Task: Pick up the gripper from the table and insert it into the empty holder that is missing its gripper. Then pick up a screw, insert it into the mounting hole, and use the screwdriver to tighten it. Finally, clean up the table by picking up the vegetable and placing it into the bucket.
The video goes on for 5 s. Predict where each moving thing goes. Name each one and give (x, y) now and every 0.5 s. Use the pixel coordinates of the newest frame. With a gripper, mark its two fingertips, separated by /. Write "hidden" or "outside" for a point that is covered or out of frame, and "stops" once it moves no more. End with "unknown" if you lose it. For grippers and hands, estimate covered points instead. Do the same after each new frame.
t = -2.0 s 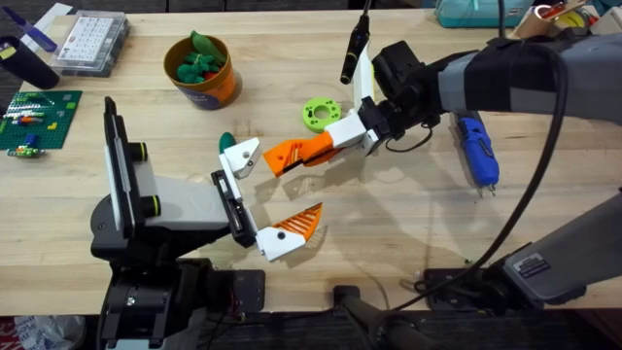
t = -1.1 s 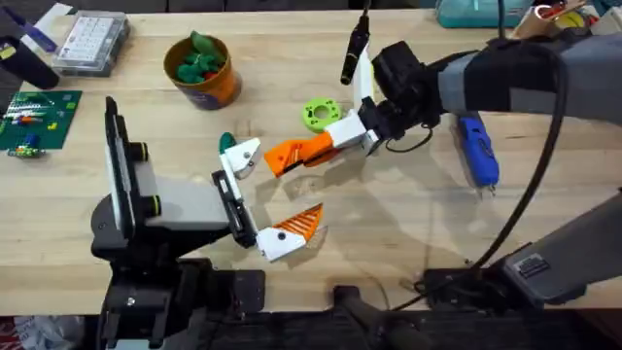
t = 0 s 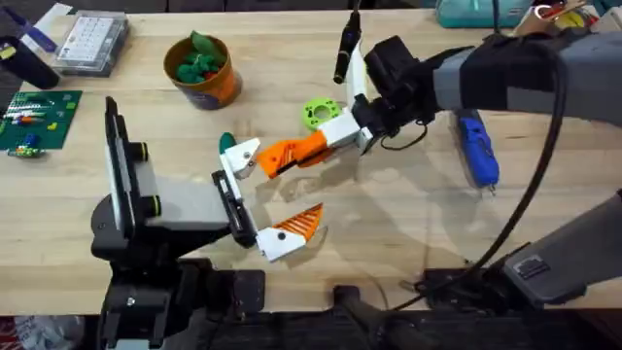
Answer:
orange gripper finger: (278, 157) (275, 154) (273, 154) (269, 156) (261, 152) (256, 154) (253, 154) stops
robot's left gripper: (295, 156)/(322, 206) (295, 156)/(322, 206) (295, 156)/(321, 205) (294, 155)/(321, 203) (285, 147)/(316, 191) (291, 153)/(319, 199) (290, 152)/(319, 198) (289, 151)/(318, 195) stops
robot's right gripper: (298, 158)/(298, 158) (293, 152)/(293, 152) (289, 159)/(289, 159) (287, 159)/(287, 159) (275, 155)/(275, 155) (268, 159)/(268, 159) (266, 158)/(266, 158) (262, 156)/(262, 156) stops

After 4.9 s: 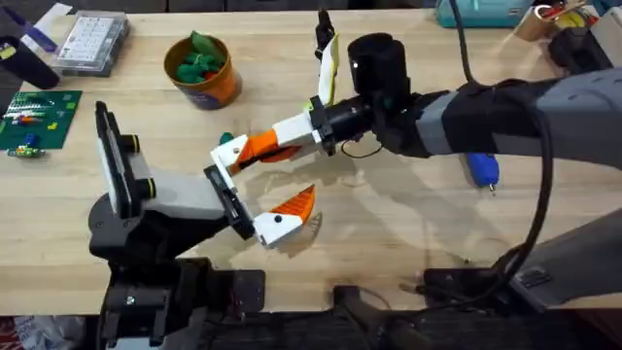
robot's left gripper: (286, 149)/(316, 190) (286, 149)/(316, 191) (292, 154)/(319, 199) (295, 157)/(321, 205) stops
robot's right gripper: (257, 156)/(257, 156) (255, 156)/(260, 161) (255, 164)/(263, 170) (258, 163)/(275, 179) (270, 152)/(283, 171) (275, 150)/(285, 167) (284, 159)/(284, 160) (276, 163)/(276, 163) (275, 159)/(275, 159) stops

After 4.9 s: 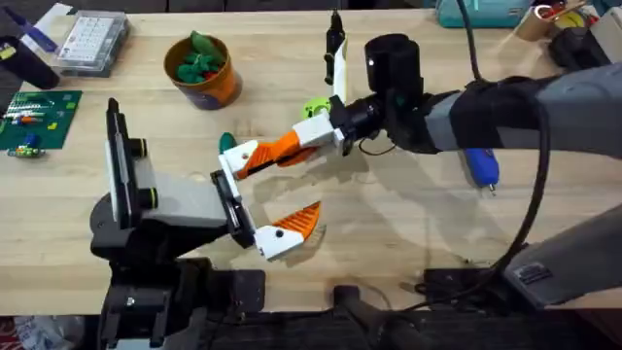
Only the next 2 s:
robot's left gripper: (295, 159)/(320, 206) (293, 157)/(320, 204) (296, 160)/(320, 209) (301, 166)/(323, 217) (308, 176)/(326, 232)
robot's right gripper: (274, 157)/(274, 157) (271, 157)/(271, 157) (265, 160)/(267, 162) (262, 162)/(266, 166) (265, 158)/(274, 170)

